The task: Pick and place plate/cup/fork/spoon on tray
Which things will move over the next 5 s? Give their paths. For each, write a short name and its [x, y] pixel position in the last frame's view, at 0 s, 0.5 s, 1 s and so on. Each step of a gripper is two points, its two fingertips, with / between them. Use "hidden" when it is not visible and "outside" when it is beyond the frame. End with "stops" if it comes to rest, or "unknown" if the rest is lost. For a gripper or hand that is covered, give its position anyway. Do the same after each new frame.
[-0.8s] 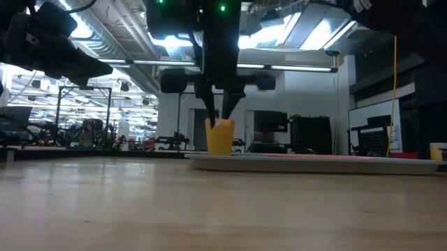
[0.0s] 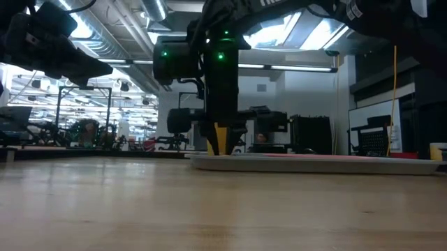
robot's right gripper: [216, 160]/[223, 159] [216, 160]/[223, 159] [215, 160]/[223, 159] [215, 159]/[223, 159] [215, 158]/[226, 158] [209, 128]/[222, 126] [241, 107]/[253, 103] [315, 132]/[323, 134] [347, 128]/[347, 131] [349, 94]/[340, 98] [351, 49]/[341, 54]

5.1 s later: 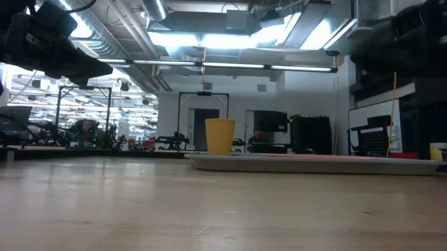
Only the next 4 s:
robot's right gripper: [358, 50]/[346, 56] [372, 62]/[359, 69] [375, 45]/[362, 53] stops

